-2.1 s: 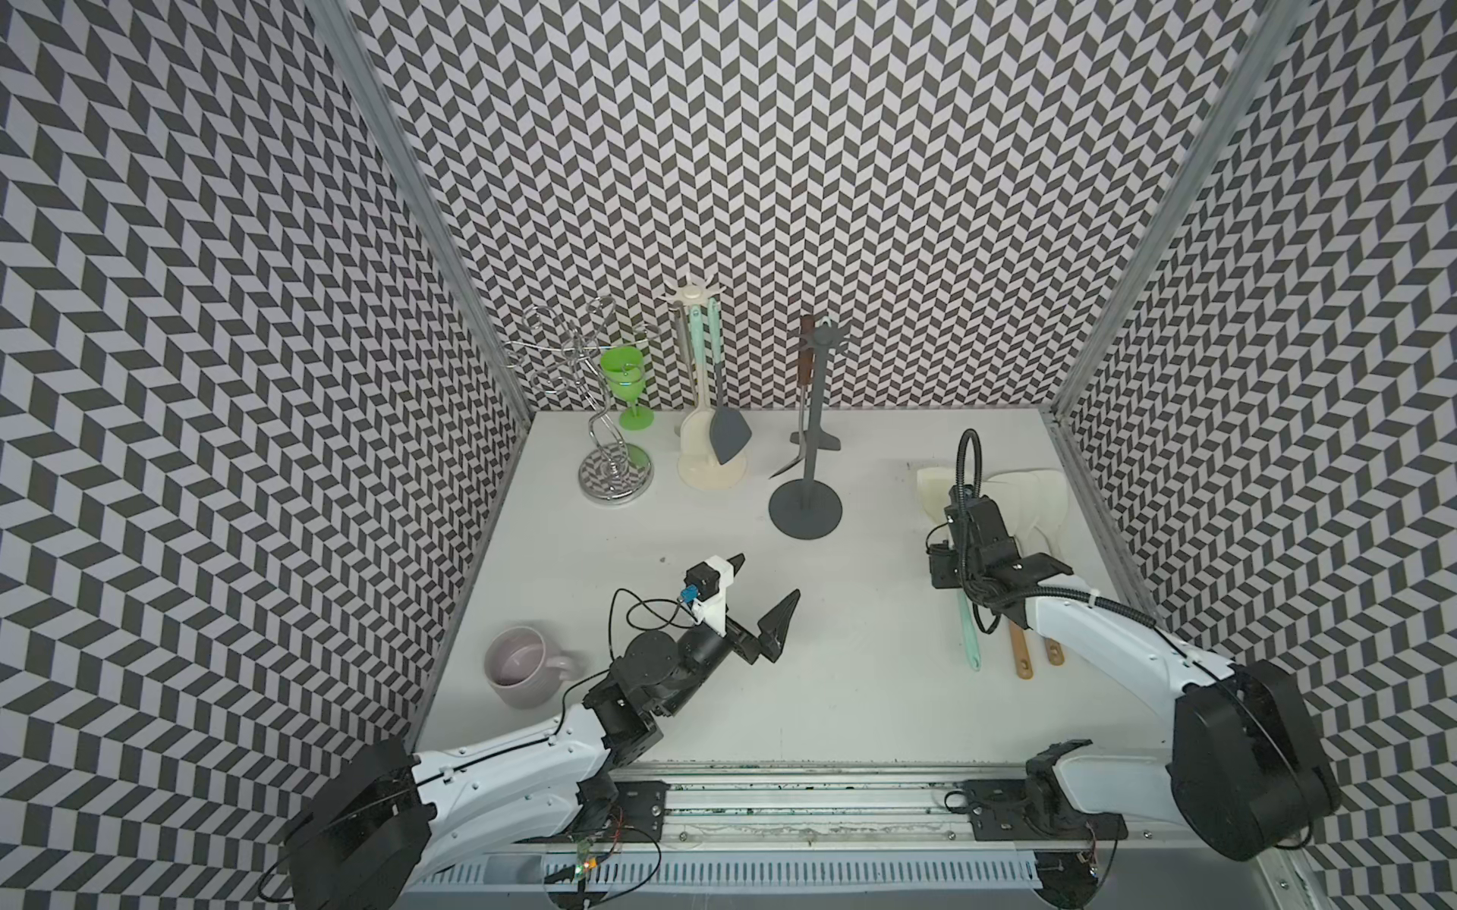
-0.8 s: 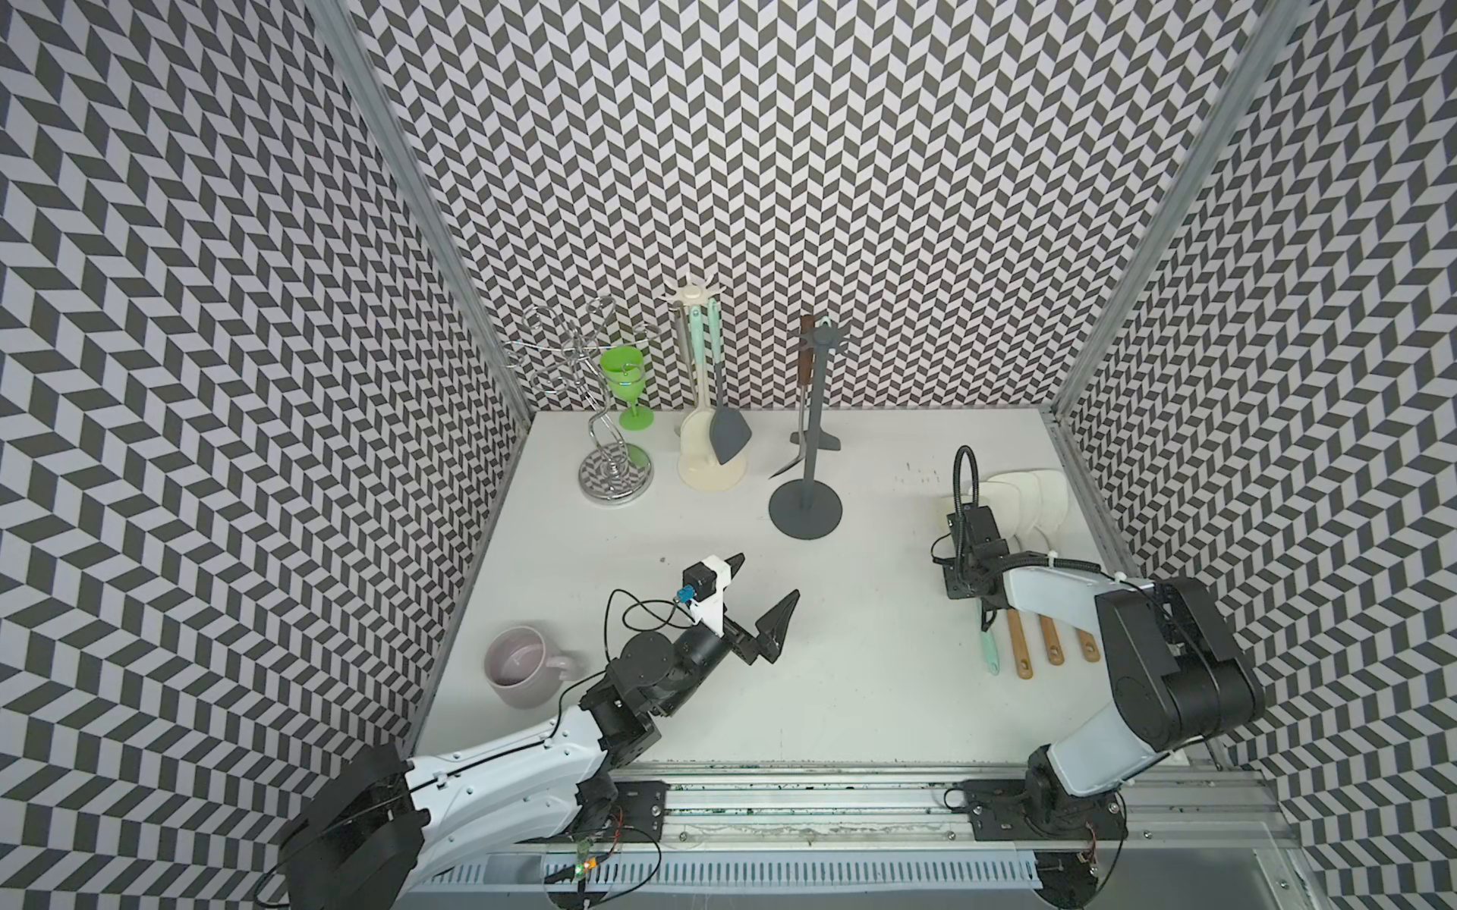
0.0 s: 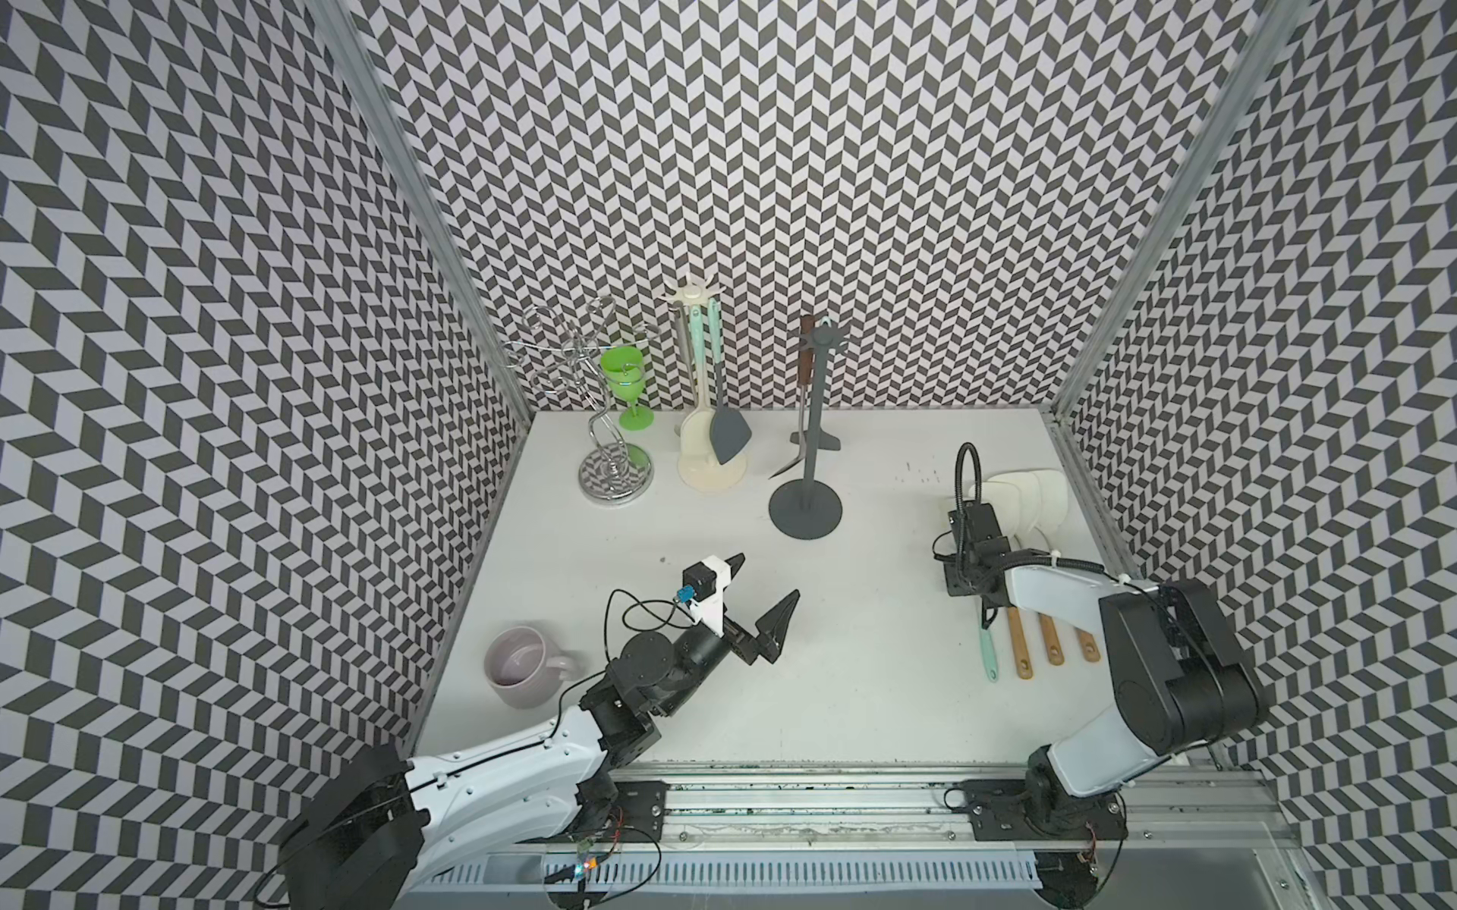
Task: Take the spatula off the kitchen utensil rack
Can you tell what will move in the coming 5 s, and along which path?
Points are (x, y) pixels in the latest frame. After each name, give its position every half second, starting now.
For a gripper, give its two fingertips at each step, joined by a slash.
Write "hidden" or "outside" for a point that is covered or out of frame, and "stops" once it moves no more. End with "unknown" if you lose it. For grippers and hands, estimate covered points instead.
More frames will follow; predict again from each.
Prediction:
left gripper: (744, 555)/(799, 591) (740, 551)/(795, 589) (739, 553)/(795, 587) (746, 556)/(800, 585) (732, 548)/(784, 569) (699, 536)/(747, 542) (699, 539)/(747, 543) stops
right gripper: (961, 578)/(988, 576) (949, 546)/(988, 546) (953, 504)/(985, 517) (941, 494)/(974, 512) (898, 506)/(934, 510) (863, 498)/(895, 498) (834, 491)/(863, 493) (818, 482)/(840, 484) (804, 485)/(825, 488) (787, 494)/(808, 498) (784, 515)/(810, 516)

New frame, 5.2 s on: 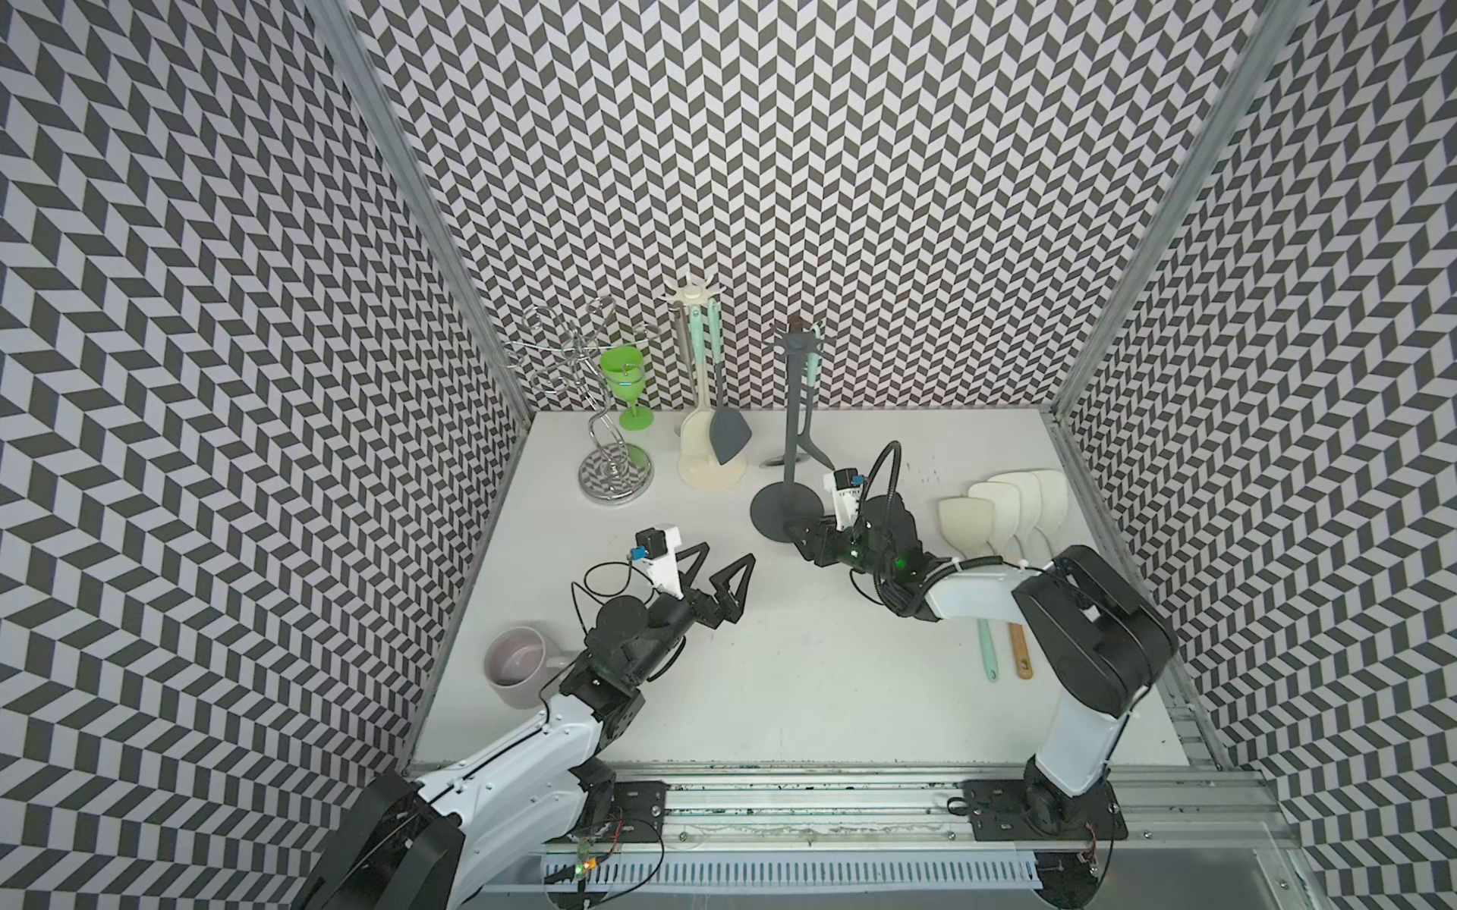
gray spatula with mint handle: (813, 407) (813, 407) (813, 407) (813, 407) (814, 408) (823, 404) (849, 403) (870, 434) (837, 500) (811, 534) (784, 567)
left gripper: (708, 544)/(754, 555) (724, 546)/(772, 560) (735, 544)/(785, 557) (731, 542)/(779, 555) (730, 540)/(778, 554) (728, 541)/(775, 555) (727, 539)/(775, 556) (729, 539)/(777, 558) (730, 540)/(776, 560) (728, 543)/(765, 562) (725, 547)/(754, 563)
right gripper: (783, 523)/(811, 523) (801, 485)/(834, 480) (820, 446)/(851, 437) (802, 405)/(830, 405) (805, 392)/(822, 394) (817, 388)/(828, 390) (840, 393)/(852, 395) (860, 420)/(873, 421) (823, 487)/(836, 485) (794, 523)/(807, 519) (765, 559)/(777, 553)

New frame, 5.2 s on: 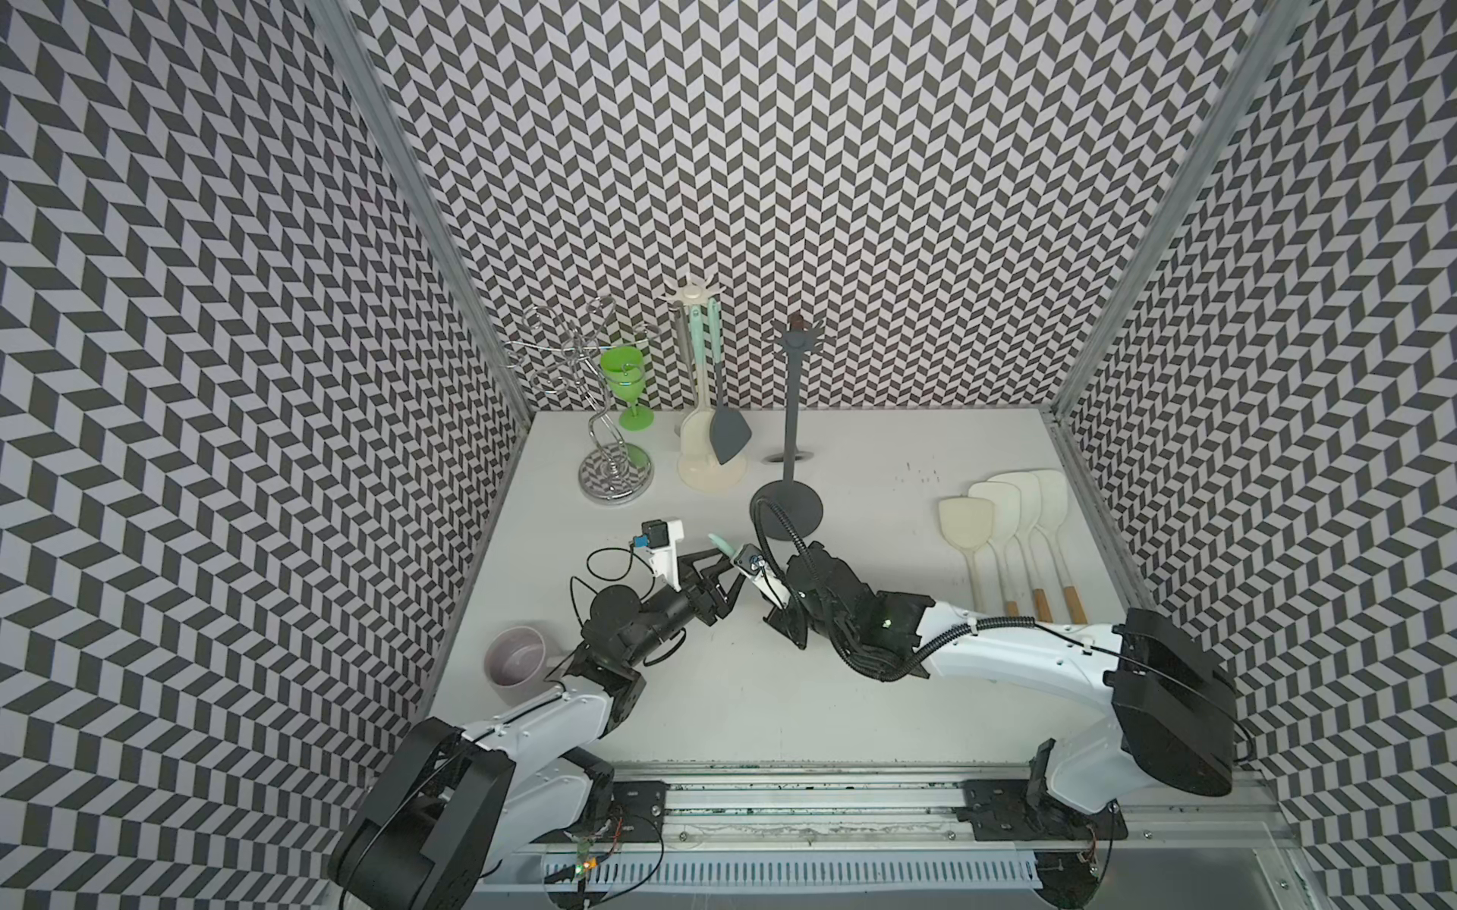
gray spatula with mint handle: (774, 580) (764, 573) (761, 573) (765, 580) (769, 598) (765, 610) (775, 605) (816, 582) (857, 560) (902, 570) (936, 573)
left gripper: (724, 548)/(749, 564) (726, 551)/(737, 560) (725, 548)/(735, 554) (722, 555)/(731, 562) (751, 578)/(763, 585) (779, 601)/(790, 605) (773, 602)/(789, 612) (755, 586)/(795, 611) (737, 570)/(800, 610) (733, 552)/(794, 588) (735, 552)/(794, 586)
right gripper: (754, 573)/(765, 566) (746, 569)/(758, 561) (748, 568)/(761, 565) (765, 555)/(774, 591) (769, 560)/(801, 573) (769, 585)/(799, 596) (769, 588)/(782, 592) (809, 572)/(823, 573) (850, 556)/(864, 554) (895, 573)/(908, 571) (926, 578)/(941, 576)

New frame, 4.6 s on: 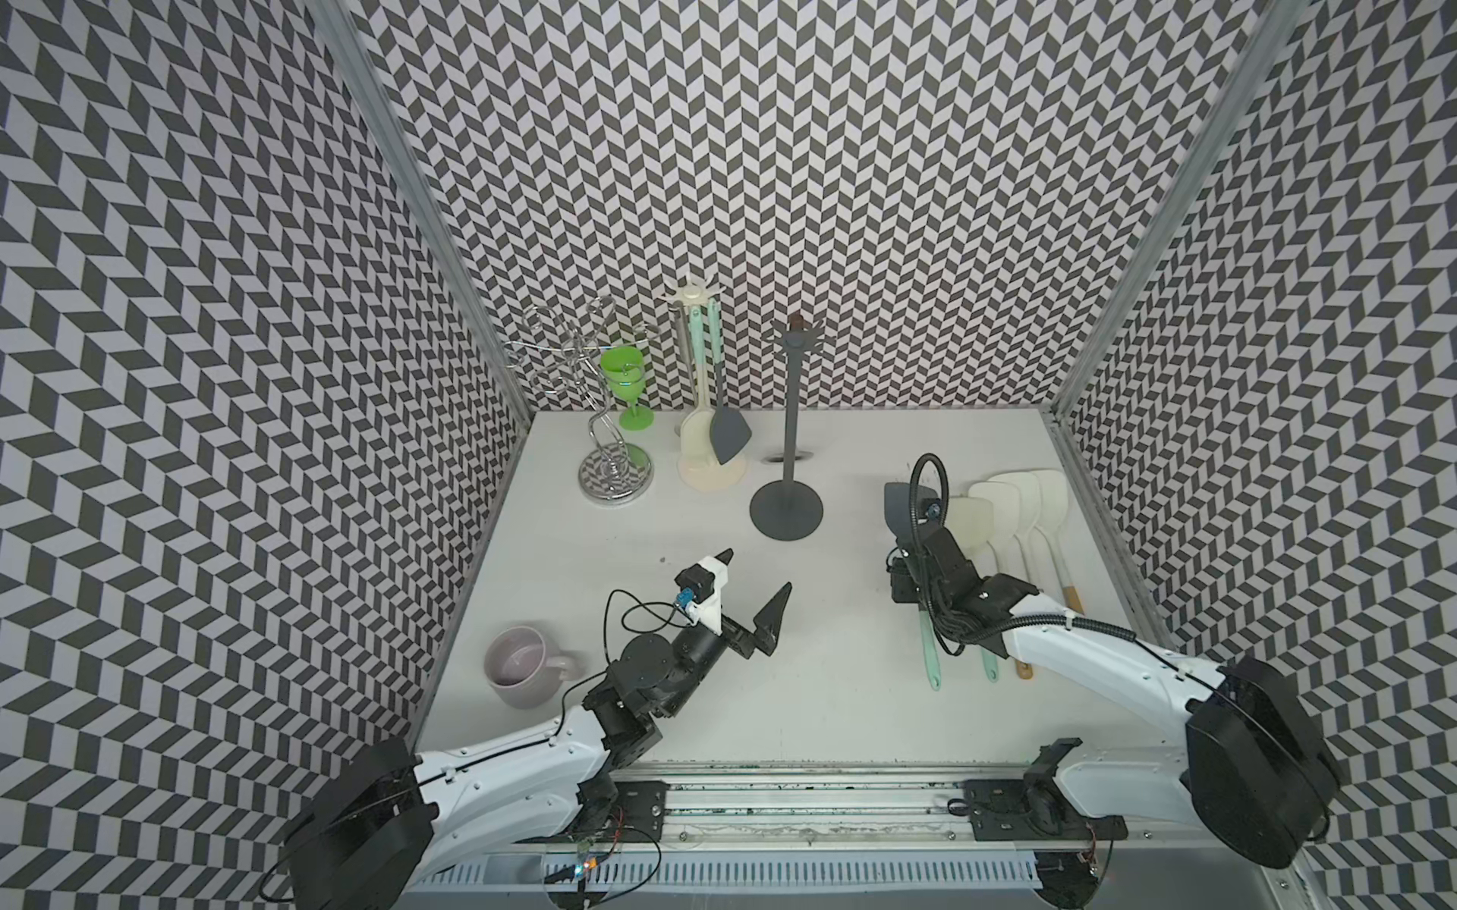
gray spatula with mint handle: (911, 573) (943, 573) (943, 578) stops
left gripper: (733, 548)/(792, 582) (735, 553)/(795, 587) (735, 553)/(795, 587) (735, 553)/(795, 587) (734, 552)/(793, 587) (730, 553)/(788, 589) (734, 558)/(789, 594) (734, 556)/(786, 588) (730, 550)/(780, 574) (727, 544)/(774, 561) (726, 541)/(772, 555)
right gripper: (904, 578)/(917, 576) (931, 578)/(947, 576) (930, 582)/(948, 580) (928, 586)/(949, 584) (924, 582)/(950, 580) (914, 551)/(951, 553) (912, 530)/(950, 537) (888, 512)/(923, 521) (850, 498)/(880, 505) (812, 484)/(837, 489) (784, 488)/(805, 493)

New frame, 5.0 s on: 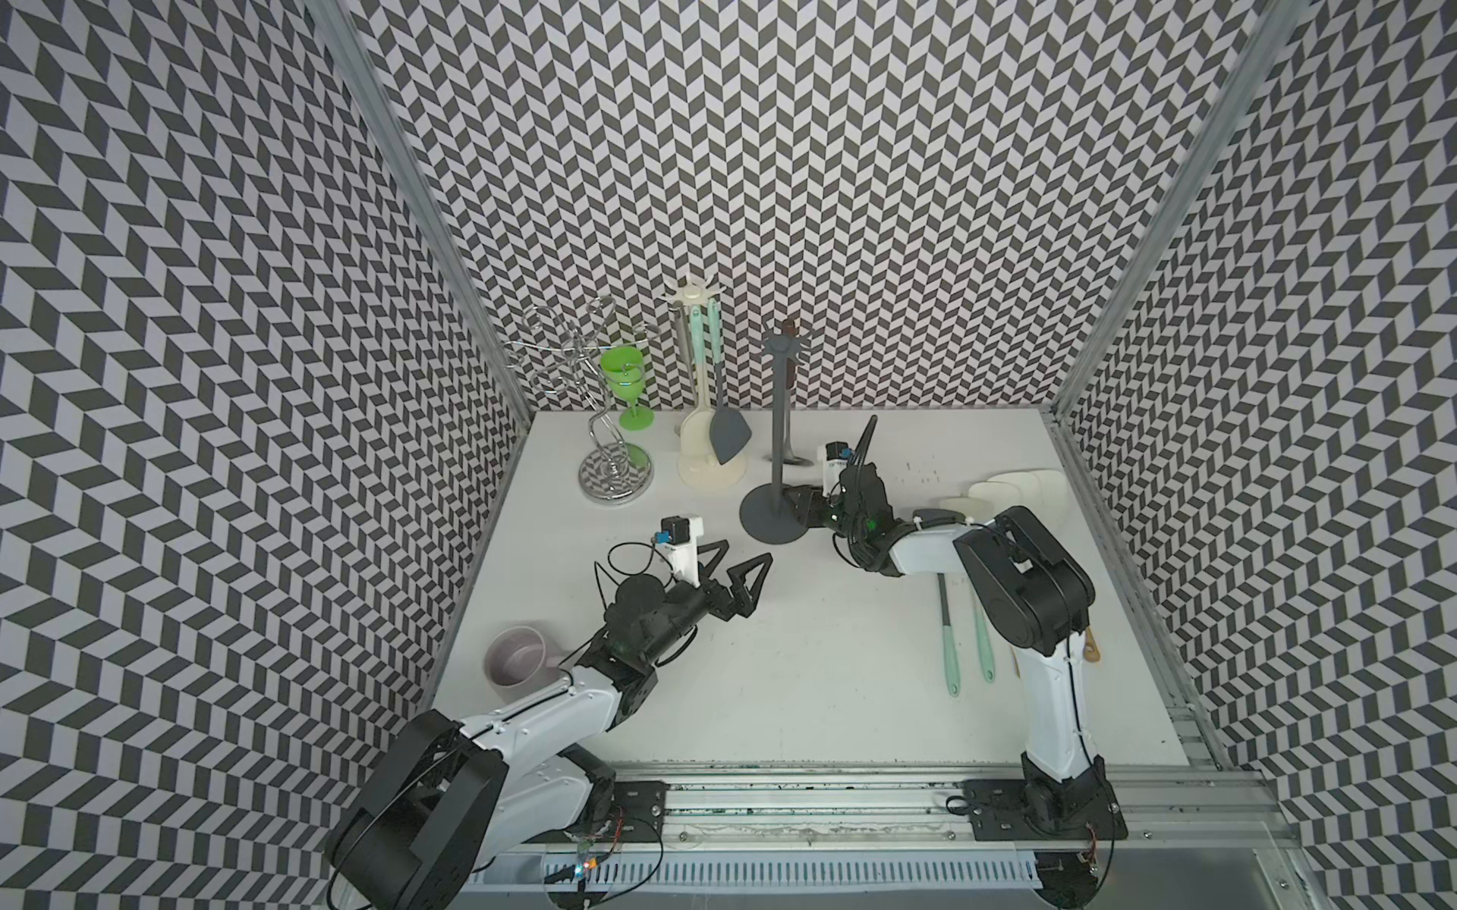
metal spatula with brown handle: (788, 400) (788, 403) (788, 403) (788, 403) (788, 402) (795, 398) (803, 393) (831, 386) (854, 445) (792, 528) (790, 560)
left gripper: (726, 541)/(772, 555) (724, 542)/(770, 555) (732, 548)/(775, 559) (749, 546)/(792, 558) (749, 548)/(792, 560) (745, 545)/(789, 558) (742, 541)/(785, 557) (737, 541)/(782, 557) (726, 539)/(771, 558) (716, 539)/(761, 560) (705, 541)/(738, 558)
right gripper: (783, 489)/(804, 494) (773, 521)/(796, 525) (790, 492)/(821, 481) (785, 431)/(814, 423) (779, 418)/(799, 416) (786, 413)/(803, 411) (794, 408)/(808, 408) (819, 422)/(833, 422) (848, 478)/(862, 473) (801, 548)/(812, 538) (797, 572)/(805, 561)

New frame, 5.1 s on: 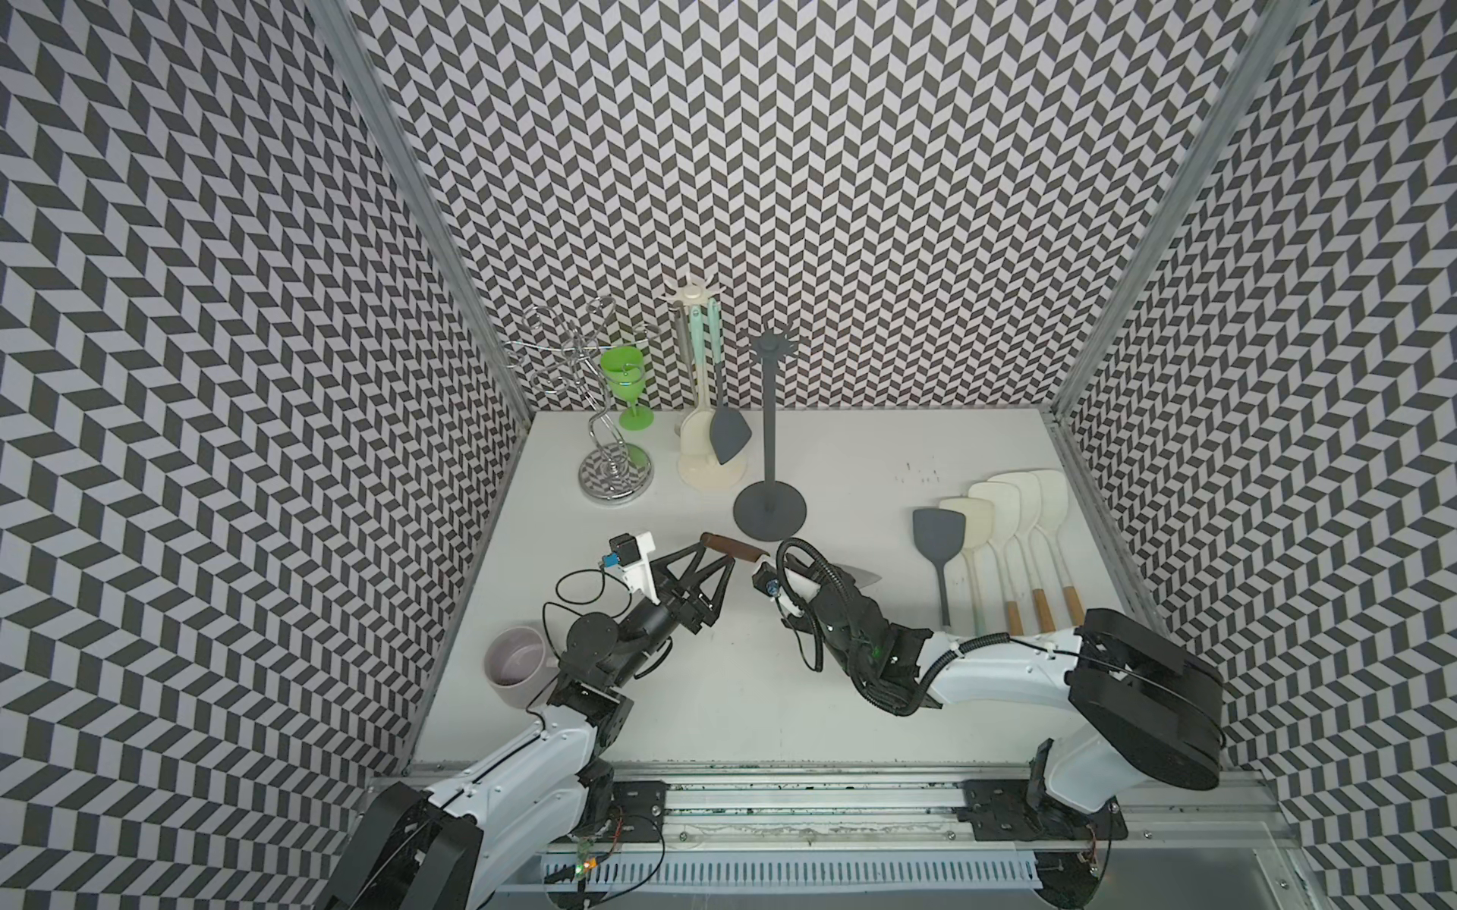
metal spatula with brown handle: (790, 564) (780, 578) (772, 580) (767, 578) (762, 579) (764, 586) (776, 596) (774, 605) (776, 604) (776, 599) (778, 591)
left gripper: (703, 541)/(735, 557) (710, 547)/(733, 561) (719, 549)/(733, 557) (719, 549)/(730, 556) (717, 552)/(729, 560) (731, 563)/(745, 573) (755, 581)/(769, 593) (773, 599)/(788, 611) (774, 603)/(792, 612) (772, 605)/(792, 616) (775, 612)/(803, 631)
right gripper: (797, 576)/(804, 564) (781, 587)/(788, 576) (771, 589)/(778, 577) (764, 591)/(773, 574) (756, 594)/(771, 581) (764, 574)/(787, 608) (793, 541)/(819, 565) (783, 583)/(814, 600) (770, 593)/(796, 602) (767, 596)/(785, 599) (769, 592)/(783, 595)

